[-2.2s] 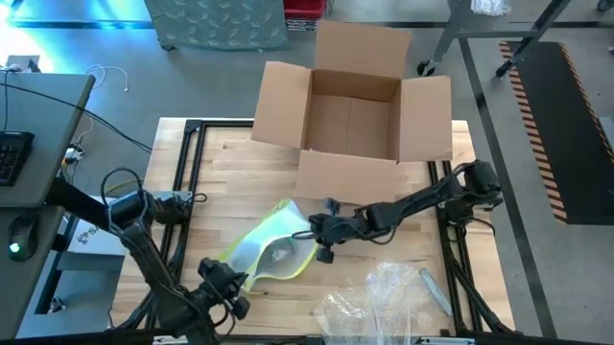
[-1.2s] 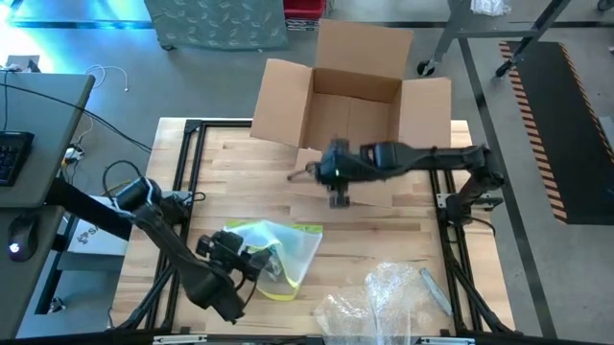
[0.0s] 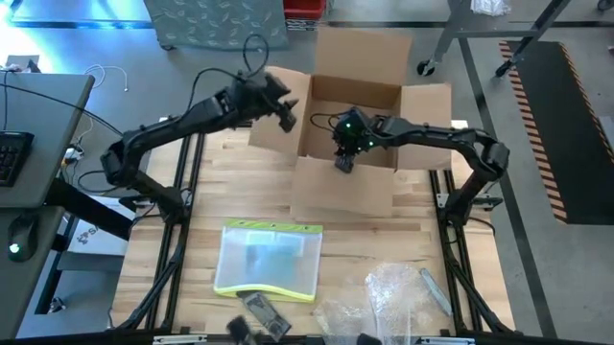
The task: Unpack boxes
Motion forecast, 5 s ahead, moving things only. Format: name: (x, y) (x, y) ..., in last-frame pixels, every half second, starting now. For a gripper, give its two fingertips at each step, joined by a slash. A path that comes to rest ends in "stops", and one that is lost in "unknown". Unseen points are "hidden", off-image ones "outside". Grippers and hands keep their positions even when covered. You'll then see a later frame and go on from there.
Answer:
open cardboard box: (350, 123) (349, 130) (347, 137) (352, 140) (361, 140) (367, 142) (372, 145) (373, 145) (365, 126) (373, 119) (385, 124)
small blue-gray wrapped part: hidden hidden hidden hidden (327, 157) hidden hidden hidden hidden (354, 159) (350, 174)
robot's left gripper: (291, 91)/(298, 99) (314, 73)/(320, 84) (314, 83)/(319, 93) (307, 72)/(307, 73) (306, 78)/(306, 78) (322, 98)/(322, 98) (323, 103)/(323, 103) (324, 107)/(324, 107) (309, 96)/(309, 96) (297, 116)/(297, 116) (300, 139)/(303, 146)
robot's right gripper: (335, 154)/(337, 147) (322, 169)/(324, 161) (321, 171)/(322, 164) (327, 154)/(330, 146) (348, 151)/(353, 143) (335, 165)/(340, 151) (331, 161)/(340, 144) (336, 160)/(343, 149) (338, 153)/(343, 145) (345, 160)/(348, 150) (345, 167)/(348, 157)

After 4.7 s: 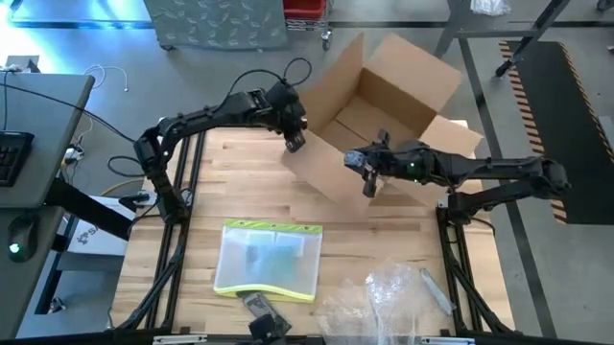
clear zipper pouch with green trim: (269, 260) (269, 260) (269, 260) (269, 260) (271, 258) (276, 259) (276, 256) (278, 250) (276, 242) stops
small blue-gray wrapped part: (354, 159) (348, 184) (337, 234) (324, 287) (311, 310) (298, 300) (296, 282) (307, 289) hidden hidden hidden
flat gray plastic packet: (267, 315) (267, 315) (267, 315) (267, 315) (267, 315) hidden hidden (288, 313) (299, 297) (301, 294) (303, 293)
robot's left gripper: (297, 126)/(300, 130) (290, 155)/(291, 163) (258, 248)/(257, 252) (236, 283)/(234, 294) (245, 271)/(247, 278) (278, 278)/(278, 278) (282, 276)/(282, 276) (278, 283)/(278, 283) stops
robot's right gripper: (345, 163)/(348, 153) (341, 178)/(343, 166) (329, 240)/(327, 228) (320, 295)/(318, 282) (303, 324)/(301, 310) (292, 306)/(292, 295) (291, 284)/(291, 272) (302, 295)/(299, 284) (307, 251)/(308, 241) (313, 258)/(314, 239) (317, 274)/(318, 262)

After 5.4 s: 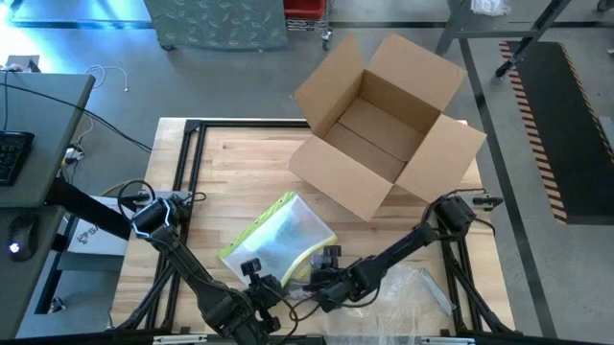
small blue-gray wrapped part: (318, 261) (328, 259) (338, 256) (336, 253) (330, 250) (327, 253) (327, 262) (327, 261) (326, 253) (322, 248) (310, 227)
flat gray plastic packet: (305, 292) (306, 292) (308, 291) (310, 290) (313, 287) (314, 287) stops
robot's right gripper: (317, 273)/(317, 272) (314, 260)/(314, 260) (363, 266)/(363, 266) (317, 256)/(317, 256) (357, 239)/(357, 239) (321, 238)/(321, 238) (333, 287)/(333, 287) (319, 251)/(319, 251) (321, 235)/(321, 235) (331, 261)/(331, 261) (306, 233)/(306, 233)

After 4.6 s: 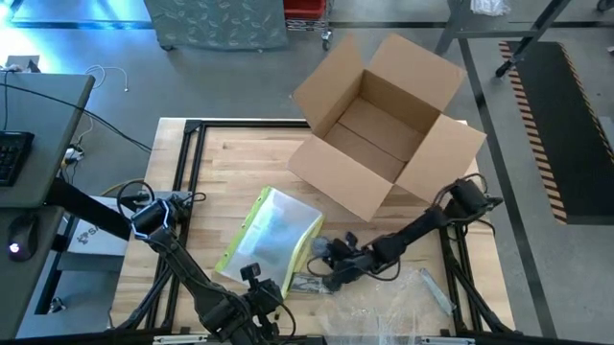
small blue-gray wrapped part: (320, 247) (307, 221) (300, 216) (293, 212) (288, 209) stops
flat gray plastic packet: (314, 284) (317, 283) (317, 283) (319, 281) (319, 281) (319, 281) (319, 280) (319, 277) (318, 267) (295, 259) (285, 253)
robot's left gripper: (280, 291)/(280, 291) (280, 291)/(280, 291) (277, 290)/(277, 290) (269, 293)/(269, 294) (263, 300)/(263, 300) (266, 298)/(266, 298) (266, 298)/(266, 298) (266, 298)/(266, 298) (266, 298)/(266, 298) (268, 300)/(268, 300) (275, 308)/(275, 308)
robot's right gripper: (322, 258)/(322, 258) (302, 233)/(302, 233) (318, 233)/(318, 233) (294, 215)/(294, 215) (317, 261)/(317, 261) (327, 314)/(326, 303) (326, 294)/(325, 271) (325, 286)/(326, 269) (316, 273)/(318, 266) (295, 261)/(295, 253) (288, 248)/(286, 240)

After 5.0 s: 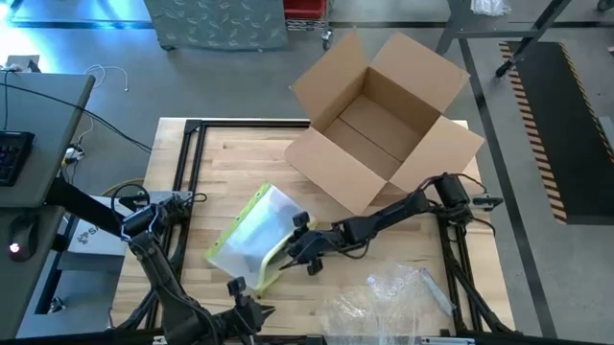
clear zipper pouch with green trim: (261, 237) (260, 236) (255, 233) (254, 232) (258, 233) (258, 234) (244, 231) (241, 229) (241, 229) (244, 230) (252, 234)
small blue-gray wrapped part: (286, 210) hidden hidden hidden (279, 206) (279, 208) (272, 211) stops
flat gray plastic packet: (285, 253) (276, 250) hidden hidden (288, 255) (292, 253) (262, 250) (253, 247) stops
robot's left gripper: (275, 308)/(275, 308) (281, 306)/(281, 306) (279, 313)/(279, 313) (280, 311)/(280, 311) (279, 312)/(279, 312) (277, 312)/(277, 312) (267, 308)/(267, 308) (232, 315)/(233, 318) (216, 277)/(219, 286) (235, 265)/(238, 273) (240, 275)/(241, 275)
robot's right gripper: (288, 248)/(286, 240) (276, 243)/(273, 236) (268, 238)/(266, 219) (268, 232)/(271, 213) (289, 254)/(288, 235) (321, 246)/(323, 238) (279, 251)/(279, 251) (268, 245)/(268, 244) (269, 245)/(269, 245) (272, 245)/(272, 244) (275, 245)/(275, 245)

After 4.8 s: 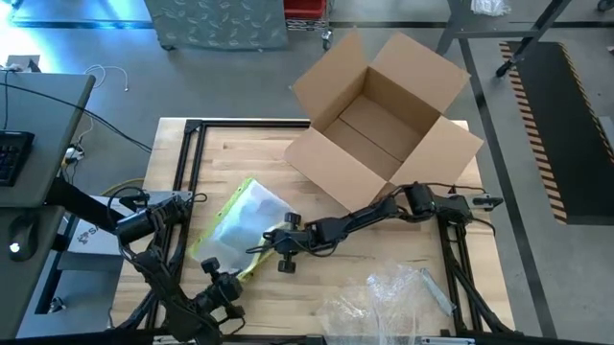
clear zipper pouch with green trim: (246, 230) (262, 239) (279, 248) (292, 254) (286, 251) (288, 253) (288, 256) (288, 259) (287, 261) (285, 263) (280, 266)
robot's left gripper: (242, 271)/(243, 272) (238, 283)/(238, 283) (249, 288)/(249, 288) (260, 259)/(260, 259) (273, 257)/(273, 257) (286, 263)/(286, 263) (284, 269)/(284, 269) (273, 282)/(275, 288) (276, 280)/(277, 285) (271, 293)/(271, 293) (264, 301)/(264, 301)
robot's right gripper: (273, 243)/(273, 243) (276, 249)/(276, 243) (305, 256)/(301, 244) (334, 274)/(332, 263) (291, 289)/(290, 275) (278, 274)/(280, 260) (281, 265)/(281, 265) (276, 278)/(276, 278) (276, 285)/(276, 285) (282, 291)/(282, 291) (291, 285)/(291, 285)

